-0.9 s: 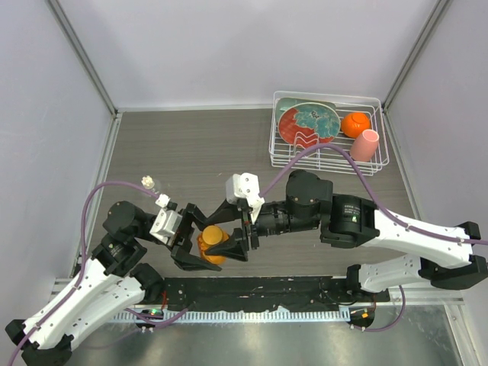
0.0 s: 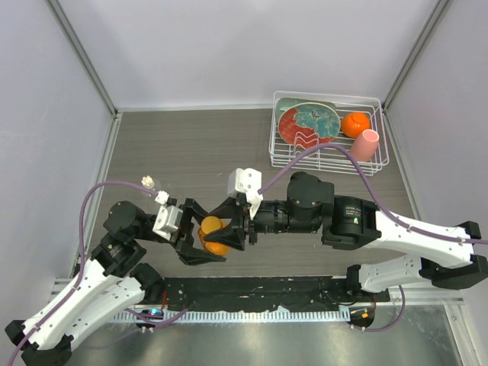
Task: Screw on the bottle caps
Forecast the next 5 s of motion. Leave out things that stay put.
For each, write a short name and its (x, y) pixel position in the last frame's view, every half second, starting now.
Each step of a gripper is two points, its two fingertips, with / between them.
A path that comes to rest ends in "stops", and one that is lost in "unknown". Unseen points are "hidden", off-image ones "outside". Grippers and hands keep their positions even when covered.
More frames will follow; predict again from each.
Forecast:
orange bottle with cap: (214, 236) (213, 219) (211, 213) (210, 212) (209, 214) (209, 215) (208, 207) (206, 193) hidden hidden hidden
robot's left gripper: (232, 229)/(227, 256) (230, 212)/(232, 237) (226, 205)/(231, 228) (227, 209)/(230, 233) (227, 209)/(230, 234) (227, 210)/(230, 235) (223, 205)/(229, 239) (166, 176)/(191, 206) (131, 167)/(166, 182) (134, 169)/(168, 184) (135, 169)/(169, 185)
robot's right gripper: (205, 232)/(207, 214) (203, 212)/(212, 198) (203, 214)/(216, 192) (198, 213)/(209, 195) (197, 215)/(208, 195) (198, 216)/(207, 198) (199, 213)/(208, 196) (201, 184)/(212, 171) (185, 194)/(195, 184) (191, 191)/(202, 184) (191, 199)/(202, 193)

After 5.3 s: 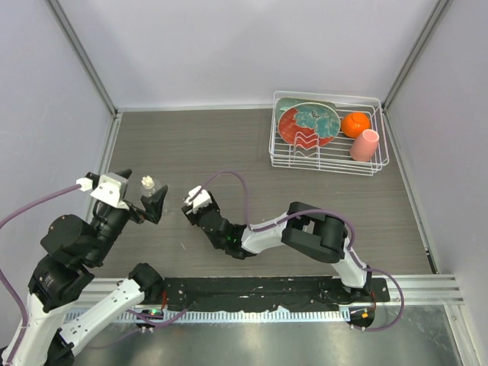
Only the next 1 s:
robot's left gripper: (135, 170)/(169, 185) (135, 168)/(169, 184) (150, 145)/(185, 160)
robot's right gripper: (189, 203)/(201, 195) (184, 205)/(206, 189) (203, 178)/(236, 166)

